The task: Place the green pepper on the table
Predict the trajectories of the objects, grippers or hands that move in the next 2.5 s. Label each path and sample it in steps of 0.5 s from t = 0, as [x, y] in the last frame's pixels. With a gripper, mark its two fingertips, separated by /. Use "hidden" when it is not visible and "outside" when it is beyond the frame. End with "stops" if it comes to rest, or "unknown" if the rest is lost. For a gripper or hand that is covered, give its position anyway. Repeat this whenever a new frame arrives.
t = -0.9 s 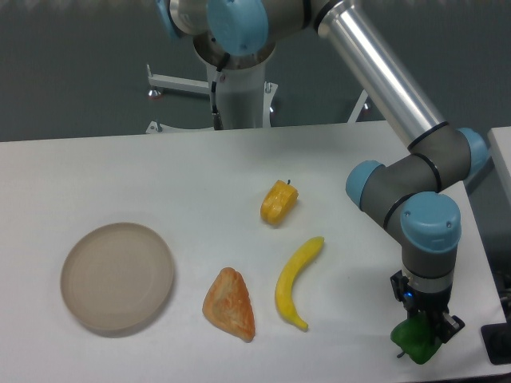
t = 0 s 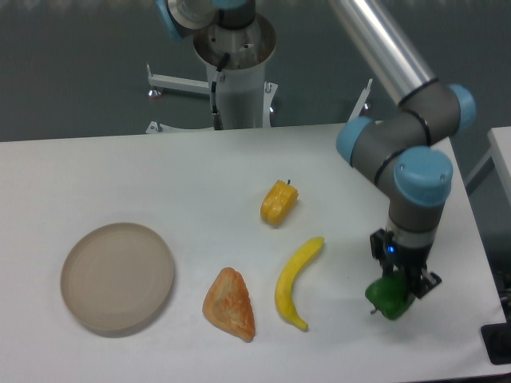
green bell pepper: [390, 296] [375, 254] [358, 217] [345, 209] stops
gripper: [404, 295]/[388, 280] [397, 247]/[382, 233] [371, 215]/[357, 202] [357, 209]/[342, 197] [358, 213]/[340, 197] [379, 221]/[347, 194]

